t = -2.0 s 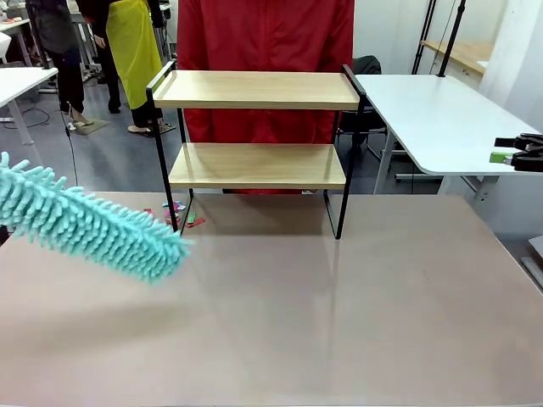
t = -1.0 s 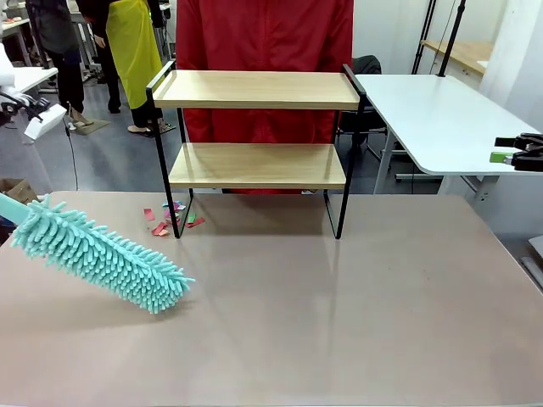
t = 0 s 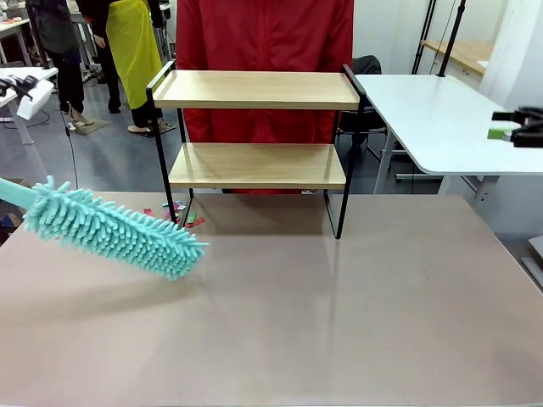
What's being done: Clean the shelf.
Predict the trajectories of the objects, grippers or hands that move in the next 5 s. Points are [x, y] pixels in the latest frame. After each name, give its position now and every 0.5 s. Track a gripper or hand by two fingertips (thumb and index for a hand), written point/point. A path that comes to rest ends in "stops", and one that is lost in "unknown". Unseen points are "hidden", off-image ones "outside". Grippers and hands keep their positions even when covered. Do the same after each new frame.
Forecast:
turquoise microfiber duster: [90, 225] [176, 223] [218, 224] [250, 226] [261, 227] stops
robot's left gripper: outside [67, 217]/[69, 212] [130, 232]/[132, 227] [162, 241]/[164, 236] stops
robot's right gripper: [493, 115]/[490, 130] [456, 84]/[460, 92] [424, 112]/[437, 115] [414, 126]/[433, 124] [415, 130]/[434, 131] [394, 142]/[417, 160] [385, 182]/[403, 202] [367, 198]/[381, 221] [364, 202]/[379, 226] [346, 208]/[360, 233] [331, 215]/[342, 239]

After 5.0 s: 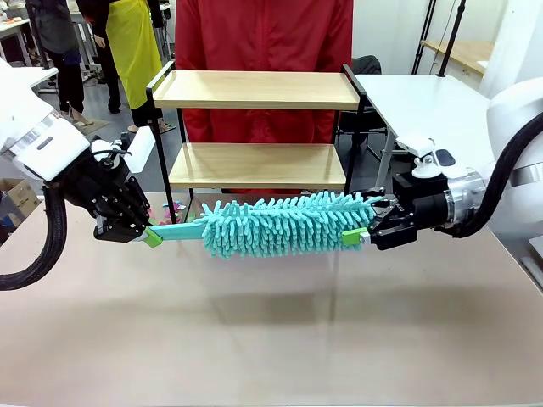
turquoise microfiber duster: [259, 228] [259, 229] [259, 229] [259, 229] [259, 230] [259, 230] [259, 230] [259, 230] [259, 230] [271, 139] [370, 22]
robot's left gripper: [159, 243]/[161, 238] [159, 243]/[161, 238] [159, 243]/[161, 238] [159, 243]/[161, 238] [148, 254]/[161, 220] [151, 249]/[162, 218] [137, 222]/[152, 183] [60, 201]/[78, 164] [33, 209]/[55, 171] stops
robot's right gripper: [331, 215]/[342, 239] [325, 227]/[327, 232] [325, 227]/[327, 233] [325, 228]/[327, 233] [325, 229]/[327, 234] [325, 229]/[327, 234] [325, 229]/[327, 234] [325, 229]/[327, 234] [325, 229]/[327, 234] [346, 160]/[347, 164] [442, 52]/[441, 56]

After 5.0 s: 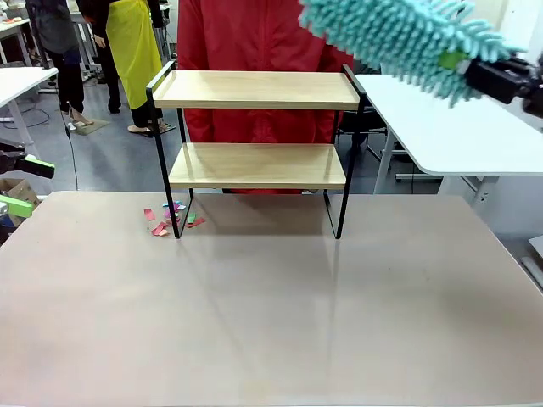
turquoise microfiber duster: [370, 22] [463, 43] [482, 75] [483, 109] [484, 143] [481, 143] [481, 143] [480, 142] [480, 142] [477, 141] [476, 139]
human hand: outside outside outside outside outside outside [341, 172]/[344, 181] [451, 97]/[430, 132] [442, 115]/[428, 134] [438, 113]/[425, 133] [437, 111]/[423, 131]
robot's right gripper: [442, 52]/[441, 56] [522, 69]/[518, 69] outside [535, 137]/[529, 137] [520, 159]/[515, 159] [518, 159]/[513, 159] [518, 159]/[513, 159] [518, 159]/[513, 159] [522, 159]/[511, 159] [530, 157]/[509, 155] outside

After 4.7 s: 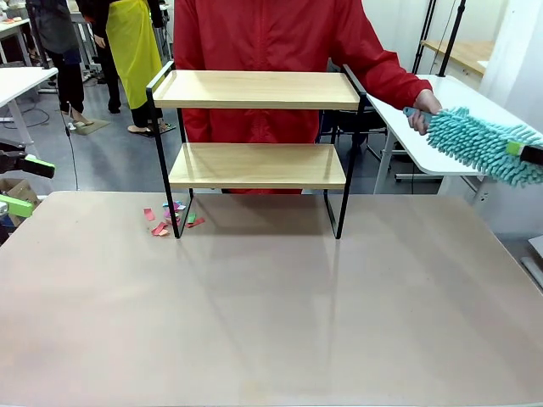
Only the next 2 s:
turquoise microfiber duster: [476, 141] [477, 137] [479, 138] [469, 144] [411, 165]
human hand: [437, 113]/[423, 132] [437, 110]/[423, 130] [440, 110]/[425, 131] [432, 117]/[419, 136] [381, 148]/[375, 156]
robot's right gripper: [541, 147]/[515, 144] outside outside outside outside

